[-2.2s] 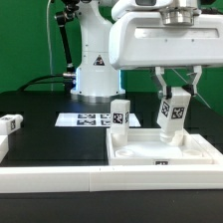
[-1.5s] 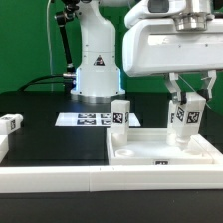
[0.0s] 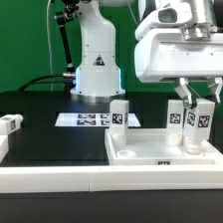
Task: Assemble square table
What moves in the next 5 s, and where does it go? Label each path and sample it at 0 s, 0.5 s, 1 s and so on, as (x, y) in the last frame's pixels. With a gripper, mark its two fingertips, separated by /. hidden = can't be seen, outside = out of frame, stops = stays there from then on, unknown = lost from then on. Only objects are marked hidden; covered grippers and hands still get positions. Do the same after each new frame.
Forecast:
white table leg with tags: (199, 125) (198, 128) (197, 132) (198, 133) (198, 133) (198, 133) (198, 133) (198, 133) (197, 133) stops
gripper: (195, 106)/(210, 106) (193, 110)/(208, 110) (193, 115)/(209, 115) (189, 116)/(213, 115) (183, 116)/(218, 115) (184, 108)/(218, 107) (185, 116)/(219, 112) (177, 121)/(211, 115) (182, 120)/(207, 116) (187, 120)/(203, 117) (188, 119)/(207, 118)

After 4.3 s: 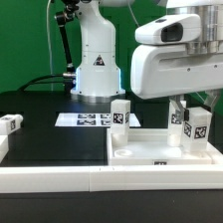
gripper: (187, 120)/(202, 117) (185, 119)/(203, 118) (188, 118)/(207, 119) (193, 118)/(209, 120) (194, 118)/(210, 121) (182, 120)/(221, 122) (181, 122)/(221, 120) (182, 124)/(218, 119) (190, 123)/(209, 120) (191, 122)/(207, 120) (189, 122)/(207, 121)

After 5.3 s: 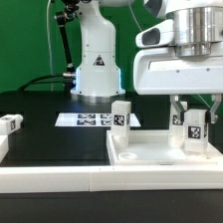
white table leg with tags: (196, 134) (197, 134) (198, 134) (198, 134) (198, 134) (198, 134) (198, 134) (197, 134) (197, 135) (199, 135) (200, 136)
gripper: (188, 122)/(207, 122) (193, 121)/(207, 123) (189, 122)/(210, 124) (181, 123)/(221, 124) (181, 122)/(221, 120) (184, 122)/(220, 118) (192, 121)/(208, 119) (189, 120)/(208, 119) (189, 119)/(207, 120) (193, 119)/(208, 120) (194, 119)/(207, 121)

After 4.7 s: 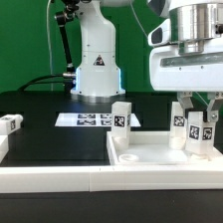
gripper: (194, 119)/(208, 121) (189, 119)/(213, 121) (182, 121)/outside (180, 123)/(221, 121) (181, 124)/(216, 120) (190, 123)/(208, 122) (190, 122)/(209, 122) (195, 121)/(212, 122) (200, 121)/(212, 123) (193, 121)/(218, 124) (184, 121)/outside

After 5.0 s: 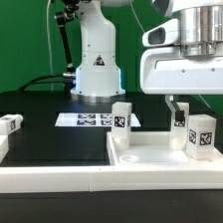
gripper: (184, 121)/outside (178, 125)/(221, 124) (179, 126)/(219, 123) (186, 125)/(209, 124) (189, 125)/(208, 125) (192, 125)/(210, 126) (196, 124)/(209, 126) (200, 124)/(209, 126) (195, 124)/(215, 127) (187, 125)/outside (183, 126)/outside

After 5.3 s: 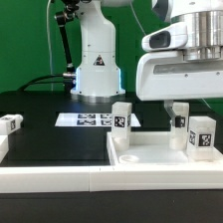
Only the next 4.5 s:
gripper: (182, 127)/outside (185, 127)/(217, 125) (191, 127)/(210, 126) (191, 126)/(210, 127) (196, 126)/(212, 127) (200, 125)/(211, 127) (192, 124)/(220, 129) (186, 125)/outside (181, 127)/outside (182, 127)/(220, 126)

